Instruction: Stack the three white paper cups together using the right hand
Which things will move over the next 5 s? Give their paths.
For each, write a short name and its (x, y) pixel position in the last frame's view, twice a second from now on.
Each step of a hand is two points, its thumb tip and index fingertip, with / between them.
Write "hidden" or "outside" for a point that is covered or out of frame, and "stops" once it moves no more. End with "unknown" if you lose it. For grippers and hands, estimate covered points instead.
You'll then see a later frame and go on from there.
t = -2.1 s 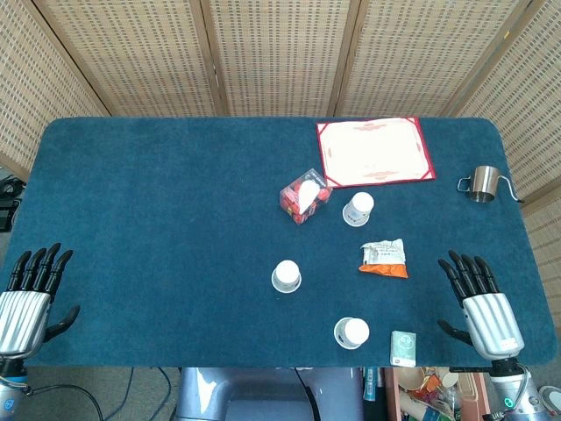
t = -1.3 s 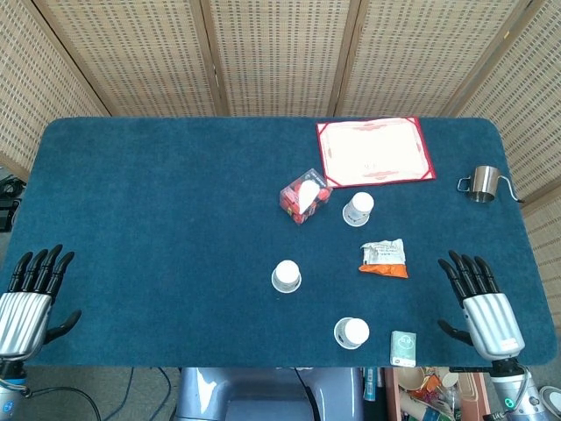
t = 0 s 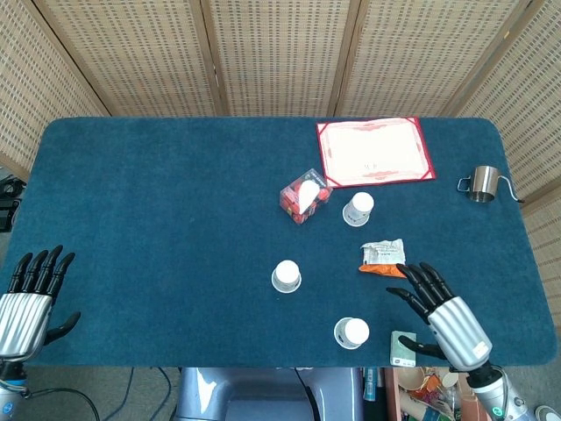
white paper cup: (352, 332) (352, 332) (352, 332) (352, 332) (352, 332) (352, 332) (352, 332) (353, 333) (350, 324) (345, 306) (330, 283)
right robot hand: (400, 338)/(387, 289) (380, 361)/(359, 318) (371, 357)/(350, 318) (361, 354)/(339, 316) (360, 351)/(340, 313) (360, 351)/(339, 313) (358, 351)/(339, 315) (358, 350)/(343, 320) (355, 340)/(343, 313) (350, 325)/(337, 296) (334, 301)/(323, 273)

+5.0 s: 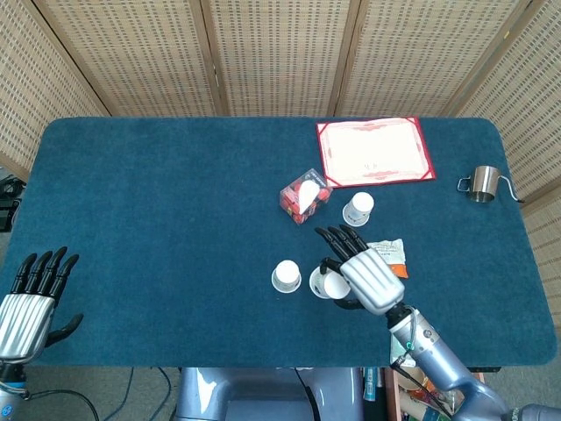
white paper cup: (330, 283) (309, 281) (298, 279) (290, 275) stops
right robot hand: (334, 301)/(323, 273) (313, 296)/(301, 269) (302, 295)/(289, 268) (294, 290)/(281, 263) (296, 284)/(278, 250) (312, 270)/(289, 224) (355, 229)/(341, 182) (370, 215)/(359, 173) (364, 217)/(353, 178) (373, 218)/(362, 181) (375, 221)/(365, 186)

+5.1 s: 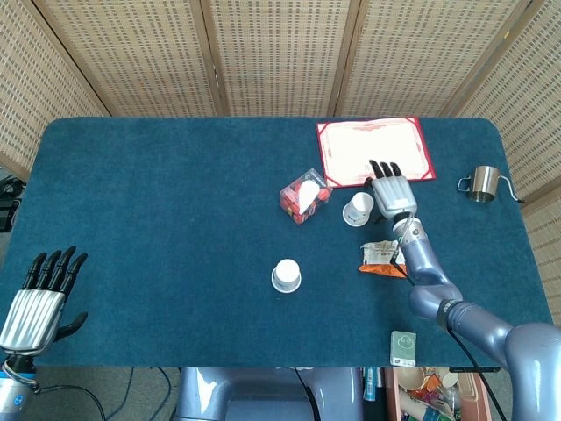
white paper cup with blue print: (358, 209) (355, 210) (351, 211) (354, 214) (356, 216) (353, 215) (344, 220) (328, 261) (310, 280) (297, 277) (288, 274)
left robot hand: (86, 313)/(86, 254) (87, 313)/(87, 254) (87, 312)/(87, 254) (88, 313)/(89, 254) (89, 313)/(90, 254) (90, 314)/(92, 255) (94, 316)/(97, 258) (99, 319)/(103, 260) (100, 319)/(104, 259) (98, 318)/(101, 258) (96, 317)/(98, 257)
right robot hand: (375, 221)/(366, 187) (365, 222)/(357, 192) (356, 225)/(348, 195) (356, 226)/(349, 198) (358, 227)/(351, 201) (357, 225)/(351, 201) (350, 233)/(342, 208) (337, 276)/(326, 250) (319, 295)/(306, 269) (305, 290)/(292, 266) (295, 287)/(281, 263)

